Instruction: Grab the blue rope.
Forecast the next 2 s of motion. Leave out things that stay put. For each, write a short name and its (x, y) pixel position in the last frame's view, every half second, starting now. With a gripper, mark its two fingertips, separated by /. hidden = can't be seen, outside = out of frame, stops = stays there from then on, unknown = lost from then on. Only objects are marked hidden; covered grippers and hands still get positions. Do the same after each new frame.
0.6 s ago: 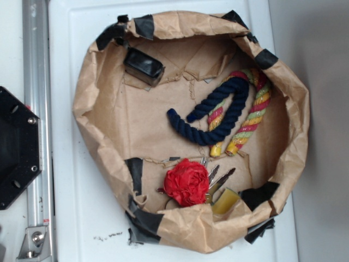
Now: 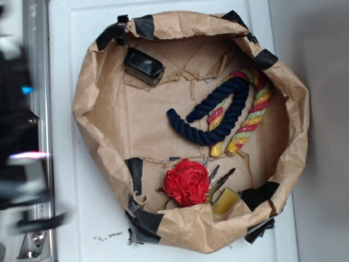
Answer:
red crumpled paper ball: (187, 183) (185, 184) (179, 189) (171, 196) (170, 198)
bunch of metal keys: (207, 185) (207, 185) (206, 188) (199, 192) (197, 193)
black robot gripper: outside (174, 131)/(180, 87) (197, 146)/(210, 98) (199, 166)/(207, 115) (199, 153)/(203, 104)

